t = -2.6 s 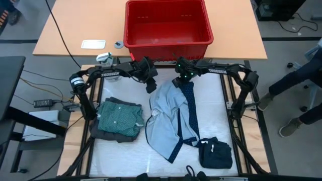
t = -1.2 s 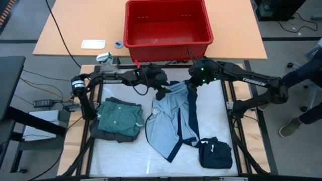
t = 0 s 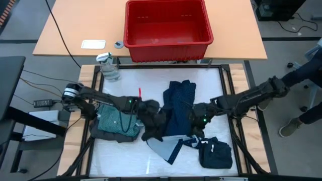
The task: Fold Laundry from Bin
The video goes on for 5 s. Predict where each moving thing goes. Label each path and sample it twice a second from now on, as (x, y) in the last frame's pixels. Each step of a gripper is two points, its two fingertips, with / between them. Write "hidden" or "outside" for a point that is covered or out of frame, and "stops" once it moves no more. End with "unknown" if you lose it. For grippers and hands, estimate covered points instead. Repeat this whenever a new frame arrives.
navy dotted shirt: (175, 121) (174, 121) (173, 122) (173, 122) (175, 127) (176, 128) (176, 128) (176, 124) (176, 117) (177, 114) (177, 114)
robot's left gripper: (162, 140)/(162, 141) (165, 124)/(166, 126) (165, 98)/(165, 99) (163, 102)/(165, 103) (160, 111)/(161, 112) (165, 96)/(168, 98) (162, 89)/(164, 90) (157, 91)/(159, 92) (157, 89)/(159, 90) (157, 83)/(159, 84) (160, 85)/(162, 86)
robot's right gripper: (188, 136)/(188, 135) (188, 132)/(189, 129) (181, 101)/(184, 99) (182, 105)/(183, 105) (199, 141)/(199, 140) (188, 104)/(190, 101) (178, 93)/(180, 86) (181, 96)/(182, 91) (180, 81)/(181, 81) (185, 68)/(185, 68) (191, 69)/(191, 69)

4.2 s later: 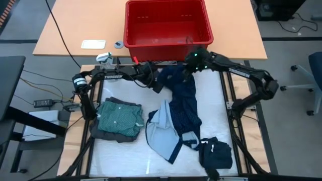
navy dotted shirt: (176, 115) (177, 114) (177, 114) (177, 113) (179, 109) (179, 107) (179, 109) (178, 114) (177, 120) (176, 121) (174, 122)
robot's left gripper: (158, 88)/(161, 89) (157, 82)/(159, 83) (162, 82)/(165, 83) (169, 79)/(171, 80) (173, 82)/(174, 83) (175, 76)/(177, 80) (178, 85)/(178, 85) (165, 85)/(165, 85) (160, 106)/(160, 106) (160, 102)/(160, 102) (160, 93)/(160, 93)
robot's right gripper: (182, 70)/(182, 70) (185, 69)/(185, 69) (187, 71)/(187, 71) (190, 69)/(191, 69) (194, 63)/(194, 63) (191, 63)/(191, 62) (191, 62)/(191, 61) (201, 88)/(201, 88) (204, 102)/(206, 100) (198, 113)/(200, 108) (187, 119)/(188, 113)

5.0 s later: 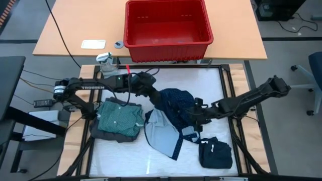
navy dotted shirt: (174, 122) (174, 122) (175, 120) (175, 120) (178, 133) (169, 145) (164, 143) (162, 139) stops
robot's left gripper: (160, 93)/(160, 93) (159, 92)/(160, 92) (157, 83)/(157, 84) (156, 86)/(156, 86) (156, 120)/(156, 120) (151, 139)/(151, 139) (155, 119)/(155, 119) (154, 97)/(154, 97) (155, 93)/(155, 93) (155, 95)/(155, 95) (152, 98)/(152, 98)
robot's right gripper: (187, 119)/(188, 113) (182, 120)/(183, 114) (190, 112)/(190, 111) (195, 101)/(195, 101) (213, 104)/(213, 104) (221, 102)/(221, 102) (199, 105)/(199, 105) (189, 118)/(191, 115) (176, 140)/(181, 132) (173, 136)/(178, 130) (177, 134)/(177, 134)

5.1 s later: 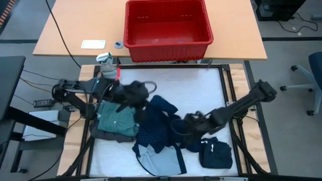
navy dotted shirt: (162, 138) (174, 143) (182, 147) (185, 133) (181, 105) (173, 103) (175, 122) (183, 139) (181, 145) (184, 149) (183, 150)
robot's left gripper: (151, 102)/(151, 102) (148, 144)/(148, 144) (133, 168)/(133, 168) (147, 115)/(147, 115) (149, 79)/(149, 79) (120, 102)/(120, 102) (117, 120)/(117, 120) (135, 144)/(135, 144) (152, 133)/(152, 133) (159, 155)/(159, 156) (157, 160)/(157, 161)
robot's right gripper: (184, 131)/(184, 131) (213, 124)/(213, 124) (241, 135)/(241, 135) (229, 91)/(229, 91) (216, 74)/(216, 74) (224, 85)/(224, 85) (268, 94)/(268, 94) (229, 108)/(229, 108) (209, 123)/(209, 123) (210, 152)/(210, 149) (195, 151)/(194, 144)

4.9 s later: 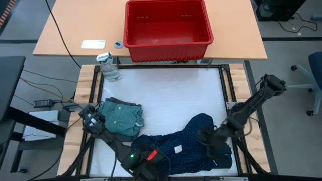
navy dotted shirt: (183, 150) (183, 150) (183, 150) (186, 145) (190, 139) (191, 137) (192, 142) (197, 117) (196, 105) (194, 95) (190, 108)
robot's left gripper: (158, 161)/(158, 161) (150, 158)/(150, 158) (148, 153)/(148, 153) (153, 143)/(153, 143) (154, 130)/(154, 130) (154, 148)/(154, 148) (140, 164)/(140, 164) (146, 114)/(146, 114) (151, 76)/(151, 76) (156, 85)/(156, 86) (159, 124)/(159, 124)
robot's right gripper: (198, 153)/(197, 146) (192, 150)/(191, 144) (193, 148)/(193, 147) (194, 132)/(194, 131) (206, 106)/(206, 106) (219, 109)/(219, 109) (257, 134)/(257, 134) (239, 67)/(239, 67) (234, 56)/(234, 56) (224, 67)/(224, 67) (209, 103)/(209, 103)

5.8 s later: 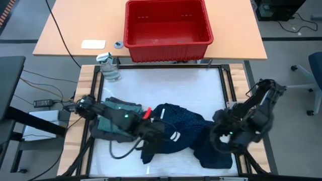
navy dotted shirt: (182, 134) (183, 135) (183, 135) (183, 135) (183, 135) (183, 135) (184, 134) (190, 133) (199, 145) (191, 144) (187, 118)
robot's left gripper: (157, 133)/(157, 133) (160, 129)/(161, 132) (162, 136)/(165, 145) (161, 140)/(165, 147) (162, 141)/(166, 146) (156, 141)/(161, 148) (156, 145)/(156, 145) (151, 135)/(151, 135) (141, 145)/(141, 145) (133, 150)/(133, 150) (142, 94)/(142, 94)
robot's right gripper: (206, 126)/(206, 126) (210, 129)/(211, 129) (211, 129)/(211, 129) (210, 129)/(210, 129) (210, 129)/(210, 129) (210, 130)/(210, 130) (211, 128)/(211, 128) (214, 121)/(214, 121) (258, 134)/(257, 134) (261, 117)/(261, 116) (229, 73)/(229, 72)

